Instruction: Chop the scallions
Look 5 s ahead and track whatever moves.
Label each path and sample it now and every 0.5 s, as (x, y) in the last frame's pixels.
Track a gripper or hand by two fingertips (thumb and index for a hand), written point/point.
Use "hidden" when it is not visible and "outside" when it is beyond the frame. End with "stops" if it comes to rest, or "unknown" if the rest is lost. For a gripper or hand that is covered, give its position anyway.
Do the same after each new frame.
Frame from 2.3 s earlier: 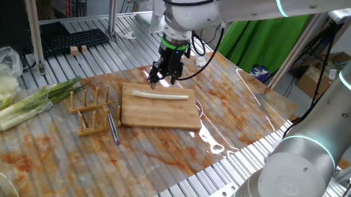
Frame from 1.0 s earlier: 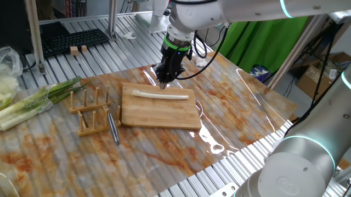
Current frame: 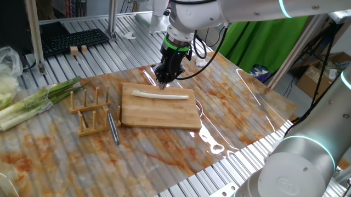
gripper: (161, 88)/(161, 88) (161, 88)/(161, 88) (159, 89)/(159, 89) (157, 90)/(157, 90) (153, 88)/(153, 88) (145, 87)/(145, 87) (134, 87)/(134, 87) (126, 88)/(126, 88) stops

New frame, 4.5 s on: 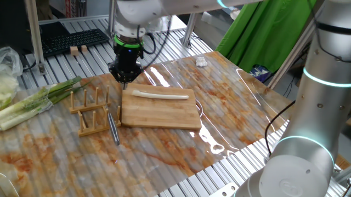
gripper: (123, 88)/(123, 88) (123, 88)/(123, 88) (120, 88)/(125, 88) (113, 90)/(118, 90) (107, 92)/(113, 92) (105, 96)/(110, 95) (102, 100)/(113, 100) (102, 103)/(112, 103) (104, 106)/(109, 106) (104, 108)/(109, 108) (103, 109)/(108, 109)

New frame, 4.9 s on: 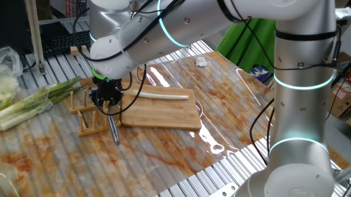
steel knife: (112, 126) (112, 126) (110, 125) (108, 124) (108, 120) (109, 114) (112, 102) (118, 92) (127, 83) (136, 83) (139, 85)
gripper: (103, 109)/(108, 108) (102, 110)/(107, 110) (103, 111)/(107, 110) (105, 110)/(105, 110) (104, 107)/(104, 107) (106, 101)/(106, 101) (110, 91)/(110, 91) (117, 82)/(117, 82) (124, 77)/(125, 77) (132, 76)/(132, 76) (137, 78)/(137, 78)

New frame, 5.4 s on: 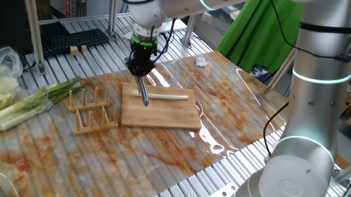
steel knife: (142, 88) (143, 90) (143, 94) (143, 95) (142, 99) (141, 106) (141, 106) (141, 106) (141, 106) (144, 103) (147, 101)
gripper: (137, 81)/(137, 81) (138, 84)/(138, 84) (139, 86)/(139, 86) (139, 87)/(139, 87) (137, 93)/(137, 93) stops

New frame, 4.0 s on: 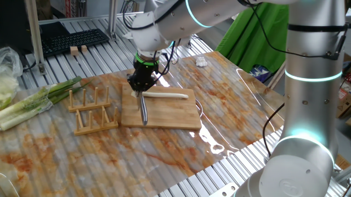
steel knife: (141, 106) (144, 103) (147, 101) (149, 98) (152, 96) (154, 93) (157, 91) (159, 88) (162, 86) (164, 83) (163, 83)
peeled white scallion stalk: (160, 95) (162, 94) (163, 93) (164, 93) (166, 92) (167, 92) (168, 91) (170, 90) (171, 90) stops
small white scallion piece: (134, 94) (135, 93) (135, 93) (136, 92) (136, 91) (137, 90) (137, 89) (138, 89) stops
gripper: (137, 95)/(137, 95) (137, 95)/(137, 95) (137, 94)/(137, 94) (137, 95)/(137, 95) (137, 94)/(137, 94) (139, 91)/(139, 91) (143, 86)/(143, 86) (149, 81)/(149, 81) (153, 78)/(153, 78) stops

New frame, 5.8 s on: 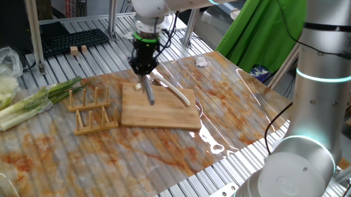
steel knife: (146, 87) (140, 84) (142, 82) (146, 76) (147, 76) (148, 77) (147, 77) (146, 77) (145, 79) (145, 79) (149, 77)
peeled white scallion stalk: (173, 89) (173, 89) (174, 88) (175, 86) (171, 86) (158, 96) (156, 98) stops
small white scallion piece: (139, 86) (139, 86) (139, 86) (139, 86) (139, 86) (139, 86) (139, 86) (137, 87) (134, 88) stops
human hand: outside (123, 55)/(134, 57) (135, 70)/(145, 73) (147, 81)/(155, 83) (143, 77)/(151, 80) (128, 92)/(136, 94) (126, 85)/(138, 84) (109, 63)/(120, 62) (87, 35)/(97, 35) outside outside
gripper: (139, 81)/(140, 81) (137, 77)/(137, 77) (138, 77)/(138, 77) (137, 70)/(137, 70) (138, 69)/(138, 69) (138, 69)/(138, 69) (137, 69)/(137, 69) (137, 69)/(137, 69) (138, 70)/(138, 70) (138, 70)/(138, 70) (143, 71)/(143, 71)

